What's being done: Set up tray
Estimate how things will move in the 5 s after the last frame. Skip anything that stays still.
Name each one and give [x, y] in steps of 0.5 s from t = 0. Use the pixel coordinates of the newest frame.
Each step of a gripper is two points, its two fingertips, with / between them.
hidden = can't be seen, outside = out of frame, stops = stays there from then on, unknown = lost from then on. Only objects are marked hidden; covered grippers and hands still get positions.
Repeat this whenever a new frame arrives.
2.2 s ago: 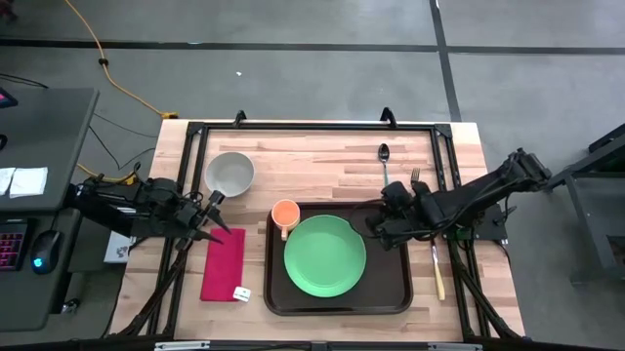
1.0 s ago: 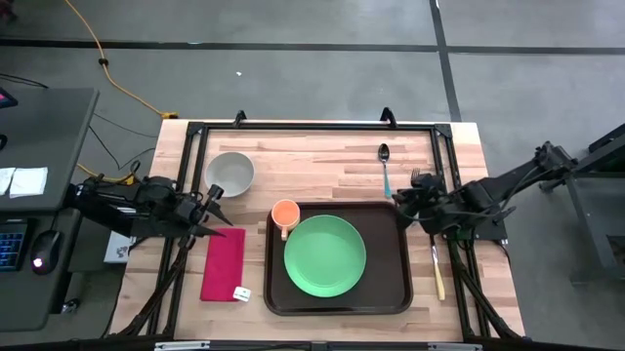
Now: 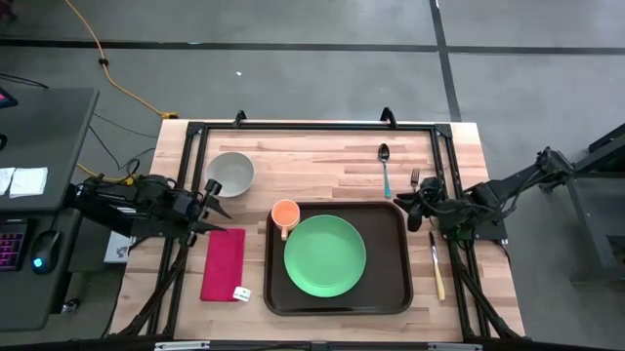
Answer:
robot's left gripper: [232, 218]/[227, 231] [232, 214]/[227, 227] [233, 209]/[229, 222] [232, 206]/[228, 219] [232, 207]/[227, 220] [231, 207]/[227, 220] [232, 207]/[227, 220] [234, 207]/[230, 220] [236, 180]/[237, 192] [246, 191]/[247, 202] [238, 188]/[239, 200]
robot's right gripper: [393, 200]/[396, 197] [398, 199]/[401, 195] [402, 194]/[405, 190] [391, 202]/[393, 197] [390, 202]/[392, 198] [388, 215]/[389, 210] [391, 217]/[391, 211] stops

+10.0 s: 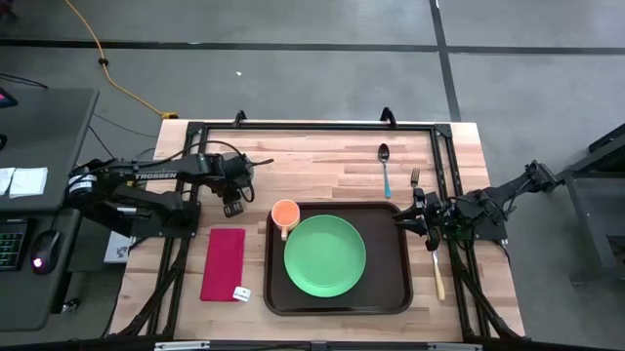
gray bowl: [229, 174] [232, 168] [236, 155] [242, 142] [249, 142] [275, 151] [296, 164] [305, 175] [308, 177] [315, 190] [325, 207]
robot's left gripper: [237, 192]/[238, 198] [241, 189]/[241, 189] [241, 179]/[242, 179] [247, 161]/[247, 161] [252, 164]/[252, 165] [272, 173]/[272, 174] [289, 188]/[289, 189] [296, 199]/[296, 200] [296, 204]/[296, 204] [304, 214]/[304, 215] [313, 237]/[312, 237]

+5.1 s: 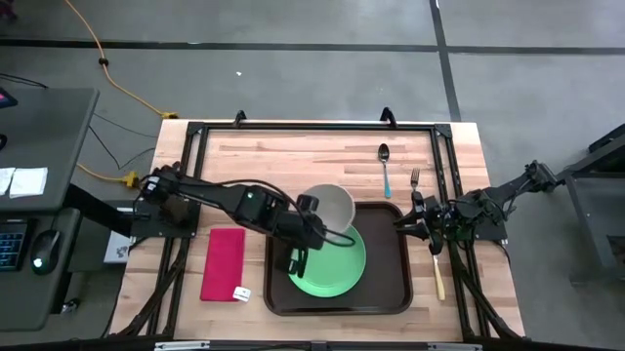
gray bowl: [327, 211] [334, 225] [334, 237] [334, 245] [331, 245] [331, 246] [331, 248] [328, 252] [326, 252] stops
robot's left gripper: [314, 239]/[314, 240] [320, 255]/[320, 255] [322, 266]/[321, 267] [324, 274]/[324, 274] [317, 265]/[316, 265] [321, 269]/[320, 270] [315, 273]/[315, 274] [317, 276]/[316, 276] stops

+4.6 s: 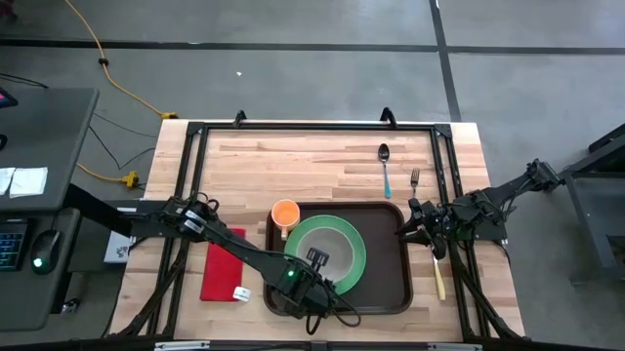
robot's left gripper: [314, 279]/[314, 280] [315, 279]/[314, 280] [313, 277]/[312, 279] [314, 276]/[312, 279] [314, 275]/[313, 278] [313, 274]/[312, 278] [311, 274]/[310, 278] [286, 280]/[285, 284] [279, 289]/[278, 294] [273, 283]/[272, 287] [244, 257]/[244, 262]

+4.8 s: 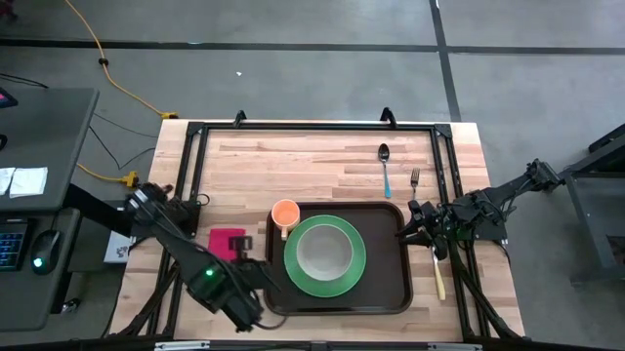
robot's left gripper: [255, 267]/[255, 271] [228, 248]/[229, 252] [211, 247]/[213, 250] [201, 254]/[203, 257] [201, 259]/[204, 262] [203, 254]/[206, 256] stops

